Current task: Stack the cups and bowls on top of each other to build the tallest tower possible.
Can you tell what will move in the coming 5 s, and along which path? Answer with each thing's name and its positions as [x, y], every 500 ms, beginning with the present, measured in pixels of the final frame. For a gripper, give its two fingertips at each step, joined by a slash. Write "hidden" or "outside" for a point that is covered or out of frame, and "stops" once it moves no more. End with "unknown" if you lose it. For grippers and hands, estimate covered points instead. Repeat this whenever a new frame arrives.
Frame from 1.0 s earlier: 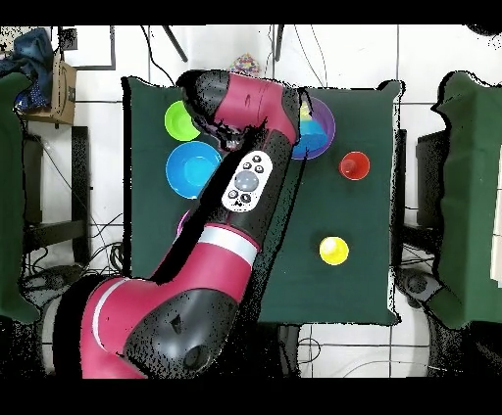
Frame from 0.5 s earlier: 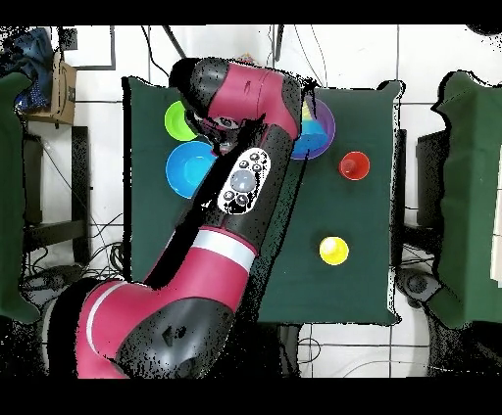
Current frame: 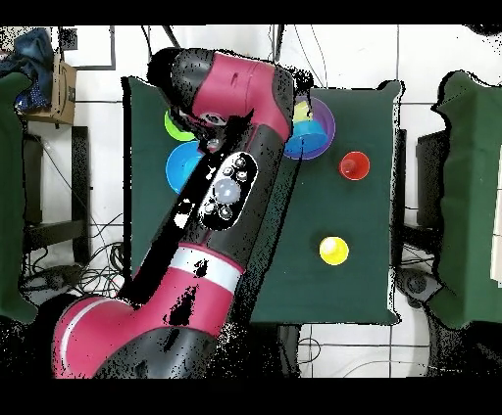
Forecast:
gripper: [234, 143]/[231, 159] [212, 158]/[209, 175] [217, 161]/[215, 178] [229, 165]/[226, 181] [232, 176]/[229, 193] [234, 179]/[231, 195] [252, 168]/[249, 184] [264, 164]/[260, 180] [256, 170]/[253, 185] [249, 168]/[245, 184] [245, 166]/[241, 181]

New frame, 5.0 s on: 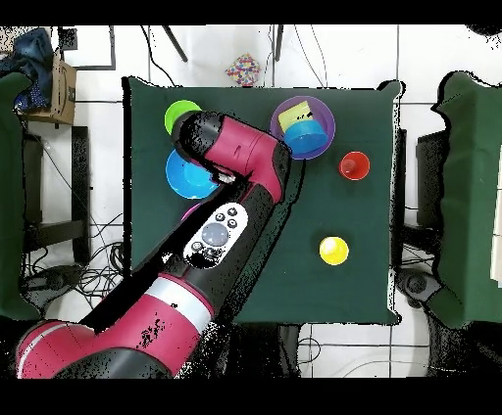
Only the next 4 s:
gripper: [245, 166]/[241, 181] [238, 169]/[233, 184] [233, 180]/[228, 195] [234, 194]/[232, 199] [234, 198]/[234, 198] [236, 199]/[236, 199] [241, 206]/[241, 206] [247, 207]/[247, 207] [248, 204]/[245, 212]

